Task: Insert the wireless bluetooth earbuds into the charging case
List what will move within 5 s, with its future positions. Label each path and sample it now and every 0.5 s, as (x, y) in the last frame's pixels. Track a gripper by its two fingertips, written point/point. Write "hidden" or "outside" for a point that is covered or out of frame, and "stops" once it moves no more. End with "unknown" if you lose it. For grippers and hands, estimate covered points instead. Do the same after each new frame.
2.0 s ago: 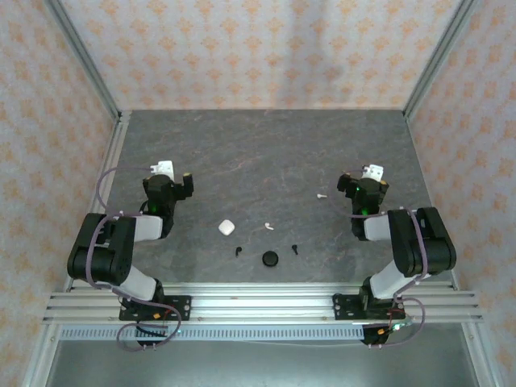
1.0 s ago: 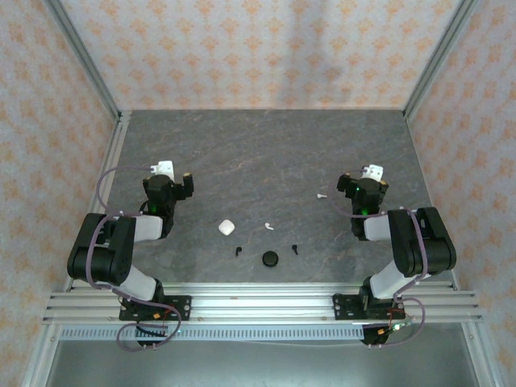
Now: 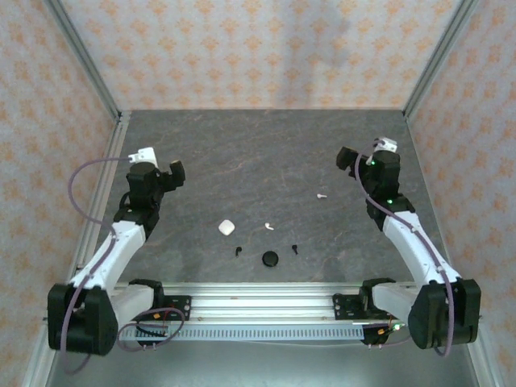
black round charging case: (270, 259) (270, 259) (270, 259) (270, 259) (270, 259) hidden hidden hidden (272, 206) (261, 195) (259, 198)
robot's left gripper: (145, 170)/(175, 163) (177, 204)/(200, 202) (198, 234)/(219, 233) (197, 233)/(218, 232) (195, 228)/(218, 229) (211, 213)/(228, 217) (268, 215)/(281, 228) (271, 204)/(283, 213) (278, 207)/(278, 207) (263, 199)/(264, 199) (263, 202)/(263, 204)
robot's right gripper: (346, 151)/(373, 161) (281, 241)/(306, 234) (259, 258)/(277, 241) (264, 266)/(277, 251) (267, 261)/(276, 253) (273, 216)/(285, 217) (275, 201)/(285, 207) (272, 202)/(281, 208) (271, 200)/(282, 208) (284, 192)/(294, 193) (262, 195)/(268, 194)

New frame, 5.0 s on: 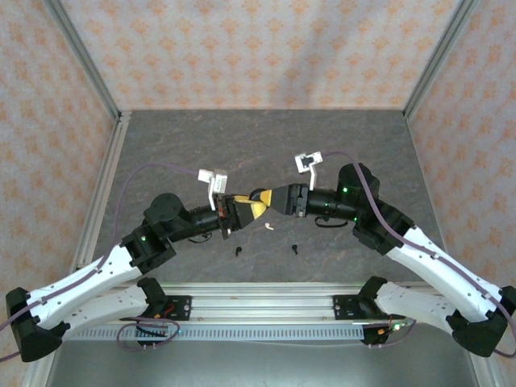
black round charging case: (259, 198) (260, 202) (261, 206) (262, 209) (263, 212) (256, 215) (247, 217) (225, 218) (204, 222) stops
robot's left gripper: (263, 202)/(264, 204) (262, 205)/(263, 206) (243, 201)/(253, 215) (247, 210)/(255, 225) (263, 214)/(266, 220) (260, 219)/(260, 221) (248, 224)/(249, 227) (225, 224)/(226, 227) (203, 229)/(205, 231) stops
robot's right gripper: (262, 195)/(267, 194) (261, 196)/(261, 196) (268, 197)/(269, 196) (267, 206)/(268, 205) (263, 207)/(265, 206) (261, 210)/(263, 207) (260, 207)/(266, 203) (272, 212)/(280, 211) (255, 239)/(263, 240) (236, 242)/(245, 242) (239, 245)/(247, 245)

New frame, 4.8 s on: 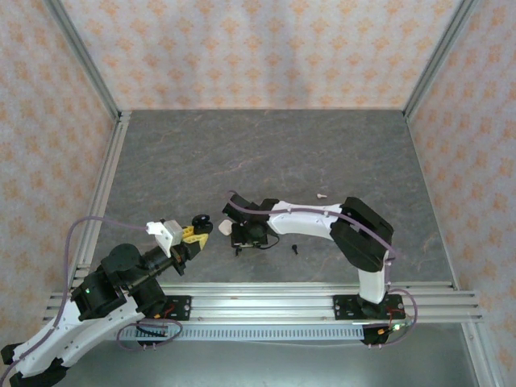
black round charging case: (202, 225) (203, 225) (203, 225) (203, 225) (203, 225) (203, 225) (210, 227) (213, 228) (216, 228) stops
black earbud: (238, 251) (239, 254) (239, 255) (239, 255) (240, 256) (241, 256) (251, 247) (261, 248) (272, 249) stops
robot's left gripper: (202, 231)/(204, 233) (204, 231)/(206, 233) (204, 231)/(206, 233) (204, 231)/(206, 233) (204, 231)/(206, 233) (204, 231)/(206, 233) (210, 234)/(212, 236) (216, 235)/(218, 237) stops
robot's right gripper: (237, 243)/(246, 243) (239, 247)/(247, 246) (237, 247)/(251, 248) (236, 251)/(250, 253) (237, 253)/(247, 254) (242, 252)/(248, 253) (252, 243)/(257, 243) (272, 248)/(282, 244) (275, 235)/(286, 234) (270, 244)/(278, 245) (269, 245)/(276, 246)

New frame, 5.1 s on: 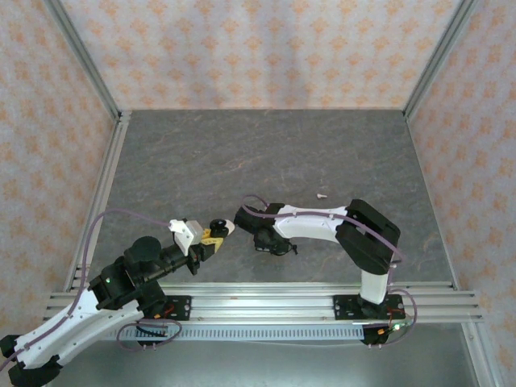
black round charging case: (218, 229) (218, 228) (227, 213) (241, 193) (246, 184) stops
robot's left gripper: (218, 235)/(220, 237) (217, 234)/(219, 236) (228, 221)/(230, 224) (242, 198)/(244, 200) (245, 190)/(247, 192) (245, 188)/(248, 190) (245, 188)/(247, 190) (244, 187)/(247, 189) (246, 188)/(249, 190) stops
robot's right gripper: (270, 245)/(275, 246) (270, 239)/(271, 239) (273, 207)/(274, 207) (263, 180)/(264, 180) (258, 171)/(259, 171) (253, 172)/(254, 172) (252, 176)/(252, 176) (252, 176)/(252, 176) (254, 180)/(255, 180) (252, 181)/(262, 184) (268, 172)/(277, 173)

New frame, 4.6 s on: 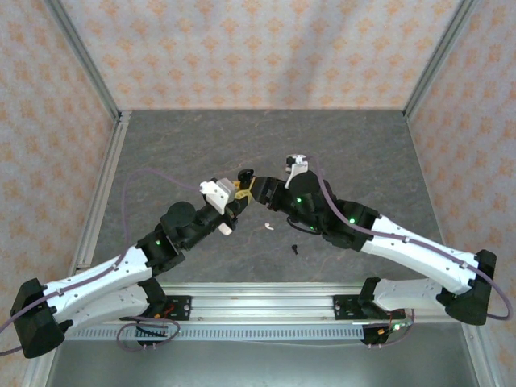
black round charging case: (246, 179) (249, 183) (252, 187) (253, 189) (254, 190) (254, 191) (255, 197) (259, 208) (260, 210) hidden hidden
robot's left gripper: (247, 185)/(249, 187) (251, 189)/(253, 191) (253, 193)/(255, 196) (254, 194)/(256, 196) (254, 194)/(256, 197) (254, 196)/(256, 198) (256, 203)/(258, 206) (260, 213)/(261, 216) stops
robot's right gripper: (253, 181)/(265, 184) (272, 172)/(279, 173) (258, 185)/(260, 185) (256, 185)/(265, 185) (256, 187)/(265, 187) (256, 188)/(260, 188) (258, 195)/(259, 195) (257, 206)/(260, 204) (255, 210)/(259, 206) (249, 214)/(259, 204) (247, 213)/(260, 201)

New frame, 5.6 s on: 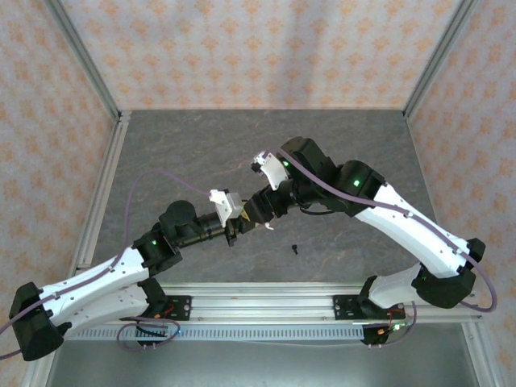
black round charging case: hidden (264, 206) (262, 204) (247, 211) (238, 217) (235, 219) (234, 220) (232, 220) stops
robot's left gripper: (262, 209)/(263, 212) (264, 212)/(265, 215) (261, 210)/(262, 213) (246, 217)/(247, 220) (236, 224)/(237, 227) (234, 225)/(236, 228) (233, 226)/(235, 229) stops
robot's right gripper: (246, 209)/(260, 196) (245, 189)/(262, 177) (270, 180)/(288, 173) (298, 219)/(315, 217) (291, 239)/(305, 238) (287, 246)/(298, 244) (288, 246)/(295, 245) (289, 247)/(298, 246) (291, 250)/(298, 249) (291, 251)/(300, 249) (291, 249)/(295, 248)

